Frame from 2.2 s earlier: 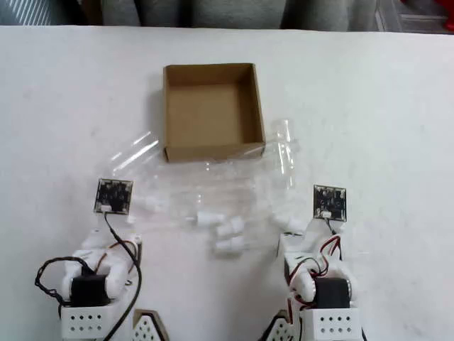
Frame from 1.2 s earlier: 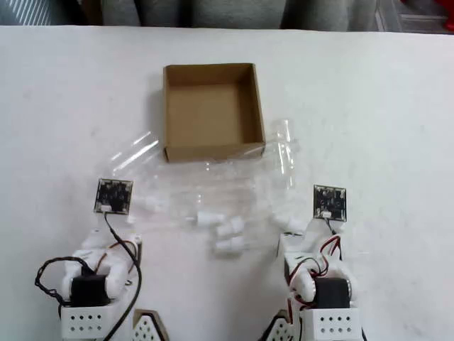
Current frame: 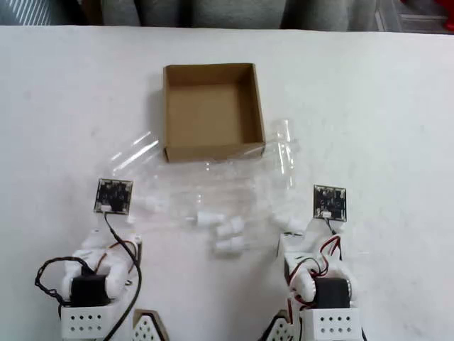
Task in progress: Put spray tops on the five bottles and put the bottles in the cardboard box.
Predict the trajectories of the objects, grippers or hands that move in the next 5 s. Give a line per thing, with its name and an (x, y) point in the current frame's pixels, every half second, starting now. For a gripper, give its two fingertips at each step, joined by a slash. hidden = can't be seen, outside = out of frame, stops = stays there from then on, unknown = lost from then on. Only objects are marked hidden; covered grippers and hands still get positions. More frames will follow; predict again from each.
white spray top: (204, 219) (204, 219) (203, 218) (202, 217) (199, 216) (186, 217) (170, 218) stops
left gripper: (121, 212)/(128, 212) (121, 212)/(128, 212) (115, 200)/(122, 200) (110, 189)/(117, 188) (104, 169)/(111, 169) (90, 137)/(98, 137) (100, 131)/(111, 131) (134, 155)/(150, 155) (128, 160)/(144, 156) (122, 165)/(139, 157) (113, 166)/(129, 157)
right gripper: (305, 229)/(312, 229) (305, 229)/(312, 229) (313, 228)/(320, 229) (320, 227)/(328, 229) (325, 227)/(333, 229) stops

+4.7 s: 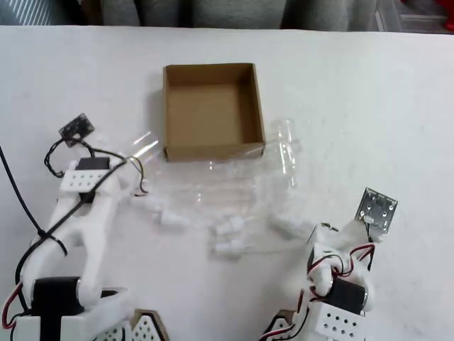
clear plastic bottle: (135, 154) (127, 155) (119, 156) (117, 159) (115, 163) (114, 166) (115, 171) (117, 174) (121, 174) (124, 173) (126, 172)
left gripper: (119, 167)/(137, 157) (109, 166)/(123, 157) (100, 165)/(110, 158) (97, 166)/(110, 154) (97, 168)/(113, 150) (96, 170)/(117, 146) (103, 179)/(129, 152) (107, 181)/(131, 155) (111, 176)/(138, 153) (115, 169)/(148, 151) (116, 165)/(151, 147)

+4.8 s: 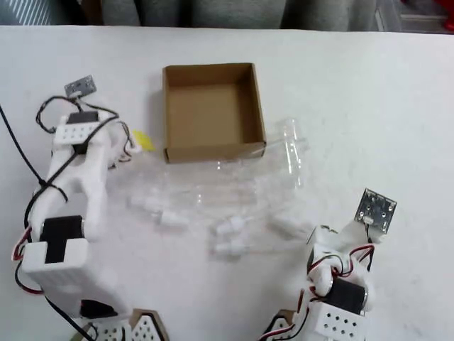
clear plastic bottle: (126, 173) (125, 172) (124, 170) (126, 170) (127, 171) (126, 175) (126, 177) (130, 176) stops
left gripper: (118, 165)/(153, 149) (112, 164)/(146, 143) (107, 163)/(140, 136) (112, 159)/(140, 143) (115, 157)/(139, 151) (114, 159)/(138, 159) (113, 160)/(140, 161) (115, 158)/(150, 155) (116, 161)/(152, 152) (116, 164)/(153, 149) (117, 163)/(148, 153)

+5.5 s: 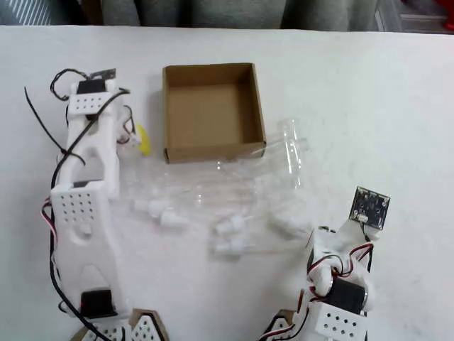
clear plastic bottle: (131, 171) (127, 175) (124, 180) (104, 191) (79, 204) stops
left gripper: (119, 159)/(148, 155) (117, 161)/(145, 160) (114, 164)/(142, 165) (94, 178)/(120, 173) (70, 195)/(92, 182) stops
right gripper: (323, 229)/(331, 231) (323, 229)/(331, 231) (323, 229)/(331, 231) (311, 206)/(320, 206) (296, 177)/(306, 175) (238, 208)/(245, 199) (180, 239)/(184, 222) (169, 240)/(172, 216) (168, 234)/(170, 216) (192, 233)/(193, 219) (266, 240)/(270, 226)

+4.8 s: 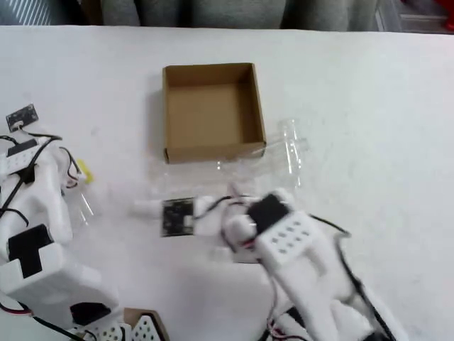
white spray top: hidden (328, 237) (343, 236) (364, 218) (392, 204) (393, 208) (399, 203) (400, 190) (374, 178) (357, 180) (355, 185)
right gripper: (226, 238)/(226, 223) (328, 244)/(336, 232) (344, 244)/(354, 232) (365, 227)/(373, 215) (394, 211)/(403, 200) (395, 214)/(406, 207) (401, 205)/(413, 203) (401, 188)/(413, 188) (376, 170)/(390, 173) (361, 165)/(378, 170) (360, 169)/(378, 175)

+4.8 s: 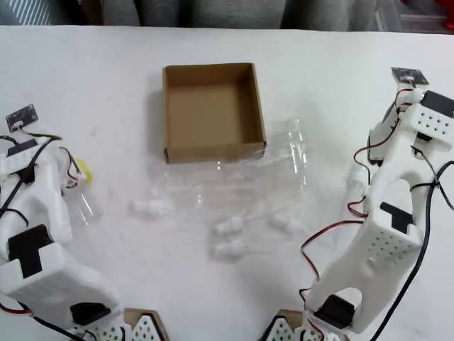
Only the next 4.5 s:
clear plastic bottle: (80, 200) (80, 200) (80, 200) (80, 200) (80, 200) (80, 200) (102, 179) (143, 139) (178, 132) (198, 152)
white spray top: (355, 185) (355, 185) (355, 185) (355, 185) (355, 185) (357, 185) (374, 168) (404, 135) (406, 100) (323, 63)
left gripper: (70, 193)/(92, 181) (70, 193)/(92, 181) (70, 193)/(92, 181) (70, 193)/(92, 181) (70, 193)/(92, 181) (70, 193)/(92, 181) (90, 171)/(116, 164) (127, 132)/(161, 132) (163, 120)/(202, 127) (183, 137)/(225, 146)
right gripper: (362, 167)/(379, 173) (357, 171)/(377, 178) (353, 176)/(375, 183) (349, 176)/(371, 184) (349, 176)/(366, 182) (351, 176)/(365, 181) (368, 160)/(384, 166) (396, 130)/(417, 138) (393, 93)/(420, 100) (305, 53)/(337, 53)

